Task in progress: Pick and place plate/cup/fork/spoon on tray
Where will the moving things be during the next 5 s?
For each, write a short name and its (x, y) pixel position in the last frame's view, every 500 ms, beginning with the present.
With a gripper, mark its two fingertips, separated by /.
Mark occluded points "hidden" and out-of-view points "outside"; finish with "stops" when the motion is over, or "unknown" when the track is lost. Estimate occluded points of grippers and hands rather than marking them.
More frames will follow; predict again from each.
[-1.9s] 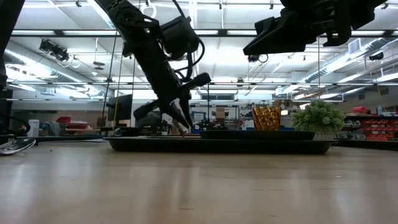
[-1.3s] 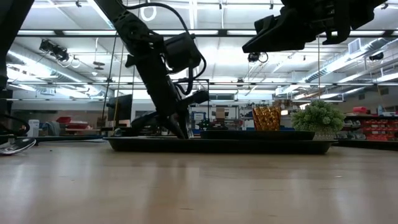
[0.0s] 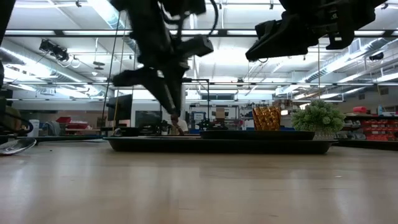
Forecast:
metal spoon with wooden handle: (14, 147) (14, 147) (14, 147) (14, 147) (16, 146) (31, 139) (59, 133) (103, 128) (146, 121) (167, 118) (170, 131)
robot's left gripper: (171, 113)/(177, 110) (67, 110)/(75, 109) outside outside outside outside (35, 136)/(43, 135) (101, 129)/(107, 129) (147, 122)/(152, 122) (169, 119)/(174, 118) (164, 135)/(169, 134)

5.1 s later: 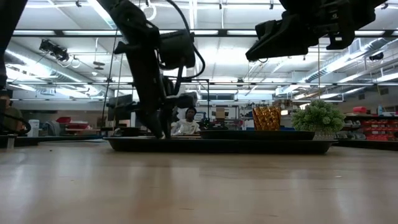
robot's left gripper: (164, 140)/(168, 139) (162, 144)/(170, 144) (168, 135)/(177, 134) (177, 102)/(184, 102) (184, 77)/(191, 76) (184, 40)/(190, 37) (167, 4)/outside (157, 10)/(162, 7) (156, 23)/(160, 22) (147, 12)/(151, 11) outside
robot's right gripper: (252, 56)/(248, 57) (252, 56)/(248, 56) (251, 57)/(248, 57) (257, 62)/(254, 63) (275, 46)/(271, 47) (281, 39)/(278, 41) (295, 28)/(292, 30) (304, 22)/(300, 24) (312, 19)/(308, 22) (310, 36)/(306, 38) (310, 29)/(307, 31)

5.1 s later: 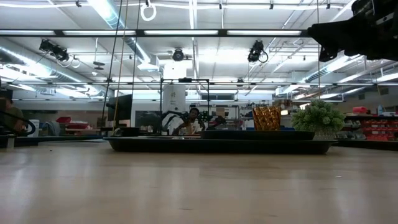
robot's left gripper: outside (129, 11)/(130, 8) (120, 33)/(120, 31) (111, 41)/(111, 39) (108, 41)/(105, 37) (109, 43)/(107, 38) (108, 54)/(106, 49) (108, 57)/(105, 54) stops

